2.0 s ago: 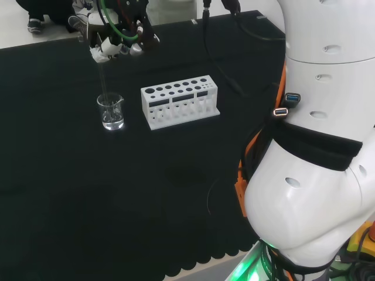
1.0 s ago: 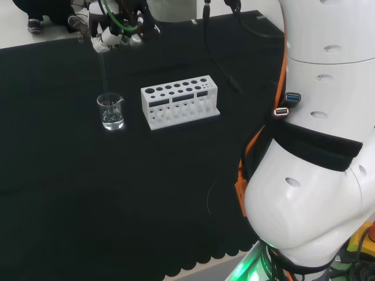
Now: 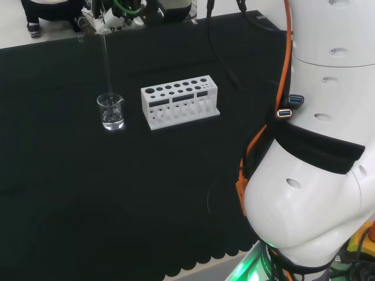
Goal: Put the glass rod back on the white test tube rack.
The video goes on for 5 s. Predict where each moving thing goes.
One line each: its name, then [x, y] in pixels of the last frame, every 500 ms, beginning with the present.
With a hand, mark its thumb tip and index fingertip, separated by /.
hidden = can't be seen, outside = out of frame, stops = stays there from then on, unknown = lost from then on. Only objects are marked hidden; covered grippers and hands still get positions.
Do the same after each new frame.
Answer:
glass rod: [107, 54] [112, 47] [117, 40] [129, 33] [141, 29] [157, 25] [175, 20] [191, 17] [207, 17] [216, 18] [216, 21]
five-fingered robot hand: [102, 31]/[97, 25] [108, 23]/[103, 17] [114, 15]/[110, 9] [126, 7]/[122, 2] [140, 3]/[136, 0] outside outside outside outside outside outside

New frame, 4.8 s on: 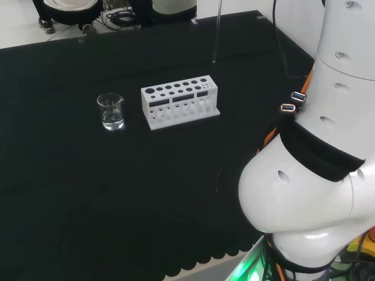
glass rod: [219, 20] [212, 23] [210, 27] [208, 31] [209, 35] [209, 39] [207, 37] [207, 37] [206, 38] [206, 42] [205, 51]
five-fingered robot hand: outside outside outside [211, 8]/[209, 3] [212, 13]/[209, 7] [212, 17]/[209, 11] [210, 16]/[207, 10] [209, 15]/[207, 9] [208, 16]/[206, 11] [208, 20]/[205, 15] [206, 28]/[204, 22]

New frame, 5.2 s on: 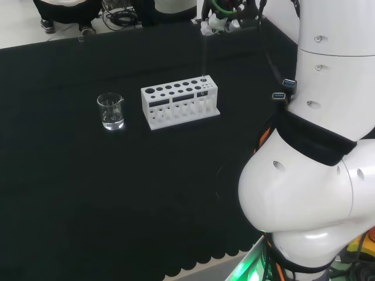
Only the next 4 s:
glass rod: [204, 54] [203, 62] [202, 64] [203, 64] stops
five-fingered robot hand: [206, 32]/[203, 26] [203, 40]/[201, 34] [202, 42]/[199, 35] [203, 41]/[199, 30] [204, 40]/[198, 24] [206, 37]/[199, 18] [207, 33]/[201, 13] [207, 29]/[202, 10] [207, 25]/[202, 6]

